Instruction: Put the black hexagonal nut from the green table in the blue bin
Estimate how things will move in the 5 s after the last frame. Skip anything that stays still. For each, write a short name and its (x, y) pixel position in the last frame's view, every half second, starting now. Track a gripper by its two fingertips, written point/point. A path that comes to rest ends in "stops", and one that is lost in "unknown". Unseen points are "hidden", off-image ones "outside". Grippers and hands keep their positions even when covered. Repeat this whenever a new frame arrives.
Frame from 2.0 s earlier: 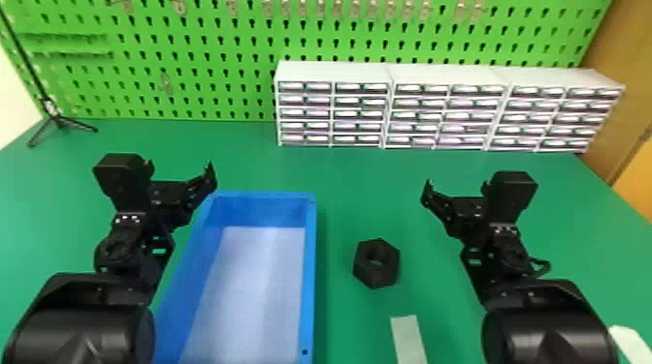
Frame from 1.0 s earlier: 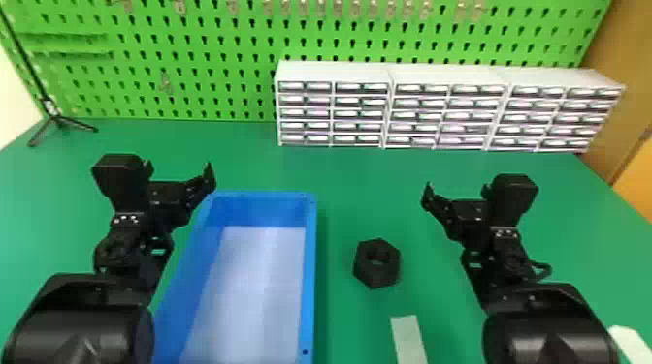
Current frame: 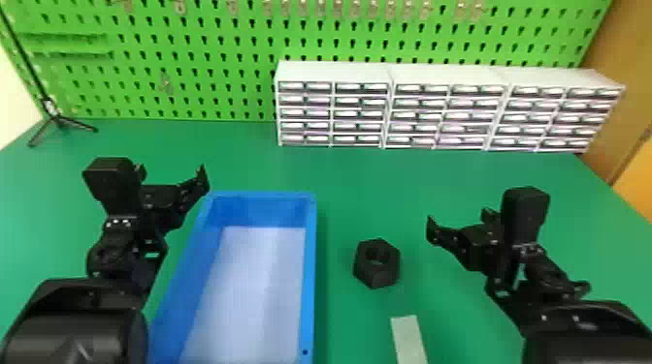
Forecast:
robot's left gripper: (143, 166)/(199, 166) (139, 167)/(195, 167) (137, 169)/(193, 169) (135, 171)/(192, 171) (133, 171)/(190, 171) stops
robot's right gripper: (429, 218)/(479, 211) (426, 243)/(472, 228) (422, 263)/(463, 238) (420, 285)/(455, 253) (427, 298)/(457, 261) (427, 303)/(456, 265) (428, 302)/(457, 264) (428, 301)/(457, 263) (427, 300)/(456, 262) (425, 298)/(454, 260) (402, 279)/(428, 238)

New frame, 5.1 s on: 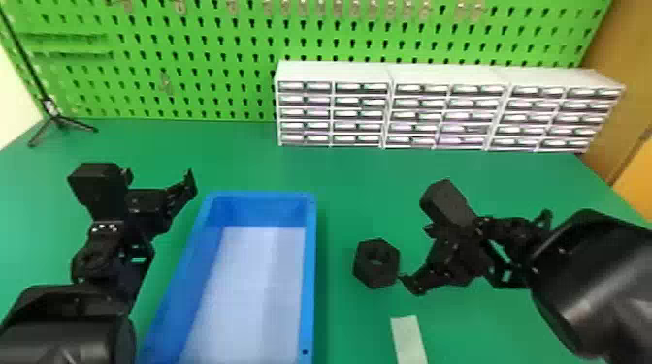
black hexagonal nut: (377, 263) (377, 263) (377, 263) (378, 263) (379, 263) (380, 262) (379, 262) (381, 252) (388, 227) (383, 201) (353, 192)
robot's right gripper: (398, 276)/(424, 234) (375, 281)/(395, 236) (358, 294)/(374, 246) (360, 302)/(374, 257) (361, 305)/(376, 261) (360, 295)/(369, 270) (364, 283)/(369, 271) (370, 269)/(374, 258) (376, 243)/(382, 233) (371, 215)/(378, 207) (338, 195)/(345, 188)

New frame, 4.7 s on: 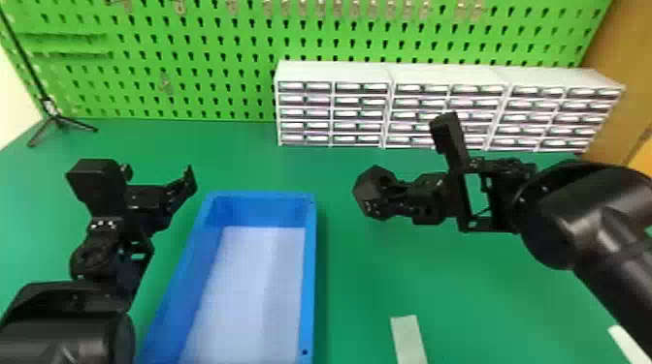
black hexagonal nut: (378, 190) (336, 192) (293, 195) (256, 204) (243, 231) (252, 233) (252, 233) (251, 235) (239, 278) (235, 299) (237, 297)
robot's right gripper: (363, 204)/(370, 197) (318, 197)/(324, 190) (276, 205)/(284, 198) (239, 222)/(248, 213) (222, 254)/(229, 241) (243, 256)/(249, 242) (241, 258)/(246, 244) (240, 259)/(245, 244) (239, 267)/(250, 235) (239, 272)/(254, 228) (240, 272)/(254, 228)

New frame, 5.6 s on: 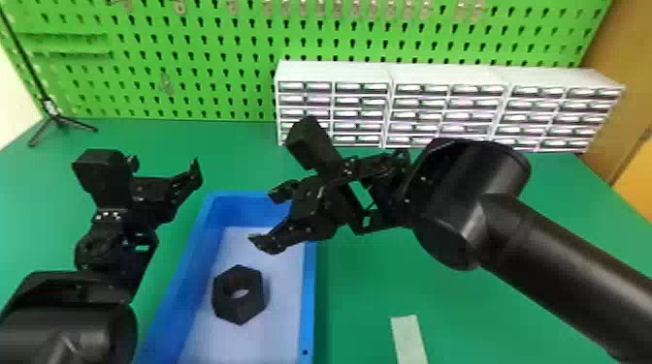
robot's left gripper: (137, 157)/(194, 159) (139, 158)/(196, 160) (144, 158)/(201, 160) (150, 157)/(206, 159) (154, 158)/(209, 160) (154, 157)/(209, 159) (154, 157)/(210, 159) stops
robot's right gripper: (250, 241)/(267, 201) (280, 203)/(301, 171) (320, 177)/(345, 153) (349, 169)/(376, 152) (379, 163)/(411, 155) (389, 165)/(424, 161) (407, 169)/(445, 168) (409, 175)/(448, 174) stops

